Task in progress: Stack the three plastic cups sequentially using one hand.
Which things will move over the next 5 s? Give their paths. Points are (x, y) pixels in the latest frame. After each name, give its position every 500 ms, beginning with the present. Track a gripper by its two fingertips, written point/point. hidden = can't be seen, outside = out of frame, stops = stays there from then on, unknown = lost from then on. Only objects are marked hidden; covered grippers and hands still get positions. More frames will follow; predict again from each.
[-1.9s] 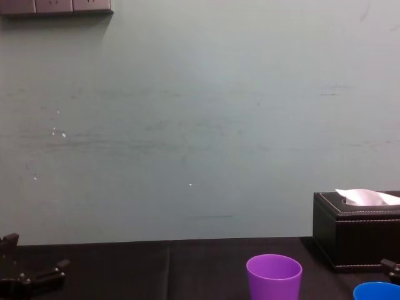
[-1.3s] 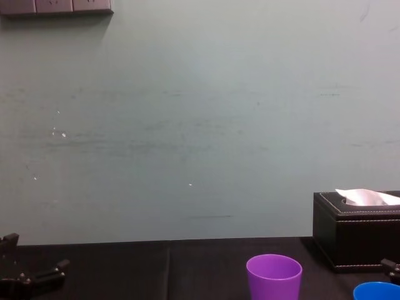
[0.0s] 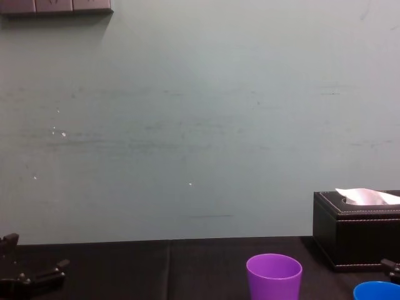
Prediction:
blue plastic cup: (379, 295) (379, 295) (379, 295) (379, 295) (379, 295) (379, 295) (379, 295) (378, 293) (374, 284) (370, 275) (350, 251)
right gripper: (384, 265)/(399, 242) (398, 251)/(399, 229) outside outside outside outside outside outside outside outside (326, 240)/(367, 223)

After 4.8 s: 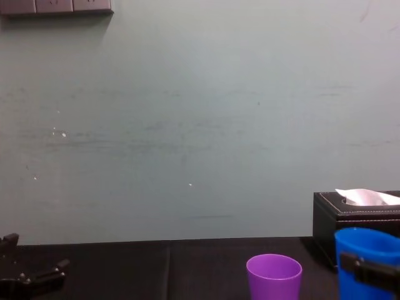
blue plastic cup: (367, 270) (324, 222) (297, 222) (278, 233) (274, 245) (275, 258) (276, 261) (278, 264) (280, 272) (281, 279) (282, 282)
right gripper: (343, 261)/(384, 244) (301, 209)/(340, 192) (274, 207)/(313, 191) (255, 220)/(294, 203) (251, 235)/(290, 215) (250, 250)/(289, 228) (252, 253)/(290, 231) (254, 257)/(292, 235) (271, 253)/(310, 230) (287, 249)/(328, 224) outside

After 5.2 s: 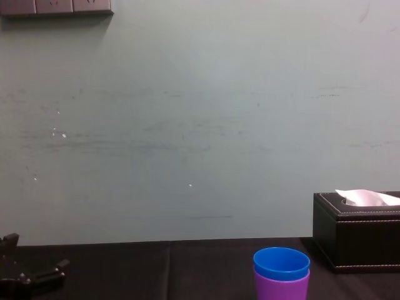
yellow-green plastic cup: hidden hidden hidden hidden (290, 299) (290, 299) (288, 299) (295, 294) (306, 248) (291, 201) (276, 212)
right gripper: outside outside outside outside outside outside outside outside (281, 239)/(327, 217) (267, 189)/(308, 171) (254, 202)/(292, 184)

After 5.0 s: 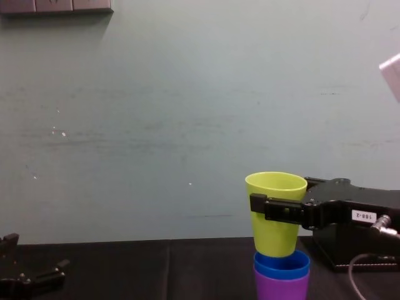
yellow-green plastic cup: (276, 212) (277, 226) (277, 239) (278, 251) (279, 254) (280, 263) (281, 274) stops
right gripper: (254, 202)/(292, 184) (255, 217)/(292, 197) (256, 231)/(292, 211) (256, 243)/(293, 223) (256, 246)/(293, 226) (255, 250)/(292, 229) (263, 240)/(300, 220) (302, 227)/(345, 209) (341, 236)/(391, 219) (341, 248)/(392, 229) (342, 257)/(394, 236)

